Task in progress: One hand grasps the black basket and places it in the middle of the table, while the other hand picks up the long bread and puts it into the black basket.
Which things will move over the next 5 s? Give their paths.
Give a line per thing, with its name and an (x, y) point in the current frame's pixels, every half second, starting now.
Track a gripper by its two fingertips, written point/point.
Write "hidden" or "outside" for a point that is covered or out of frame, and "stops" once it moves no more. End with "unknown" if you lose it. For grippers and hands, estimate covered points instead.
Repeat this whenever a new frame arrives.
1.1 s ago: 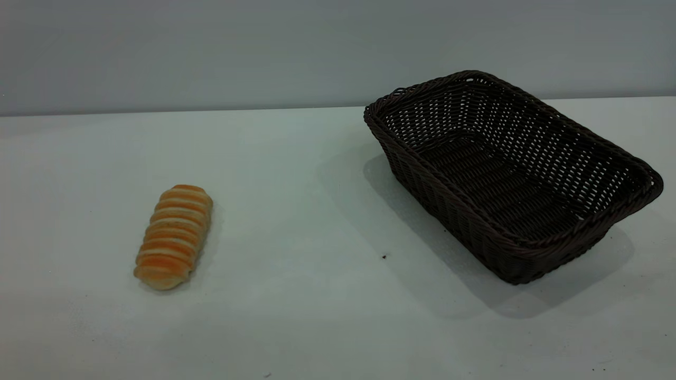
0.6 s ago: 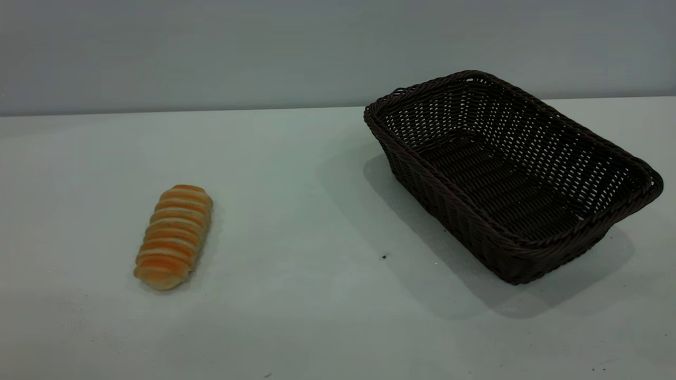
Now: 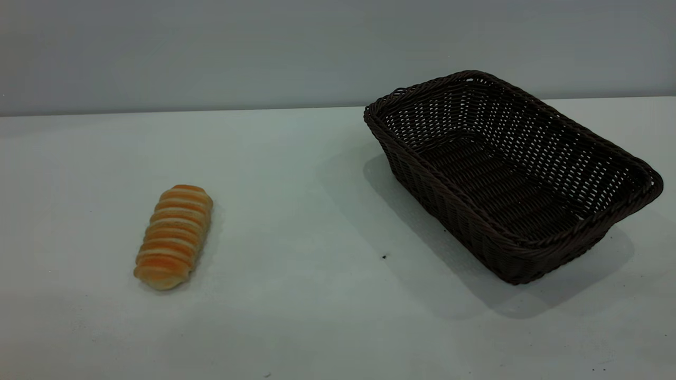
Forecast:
black wicker basket: (511, 176) (511, 176) (511, 176) (511, 176) (511, 176) (511, 176) (444, 161) (402, 161) (384, 176) (366, 192) (365, 192)
robot's left gripper: outside outside outside outside outside outside outside outside outside outside/(21, 136) (89, 212)/(136, 213)
robot's right gripper: outside outside outside outside (583, 194)/(629, 227) (563, 232)/(594, 265) (561, 222)/(567, 228) (480, 189)/(487, 192) (468, 186)/(476, 188) (495, 140)/(534, 141) outside

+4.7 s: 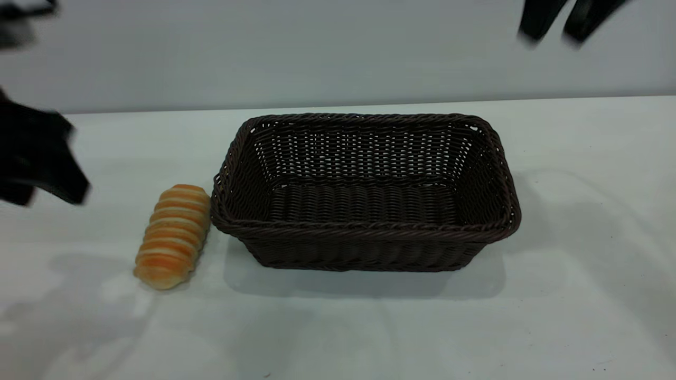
long striped bread: (173, 236) (173, 236) (173, 236) (229, 223) (286, 209) (331, 199) stops
robot's left gripper: (29, 194)/(81, 193) (131, 210)/(174, 213) (158, 239)/(194, 241) (156, 161)/(163, 162) (275, 104)/(282, 105) (302, 140)/(342, 148) outside outside outside outside outside
robot's right gripper: (531, 30)/(571, 32) outside outside outside outside outside outside outside outside outside outside

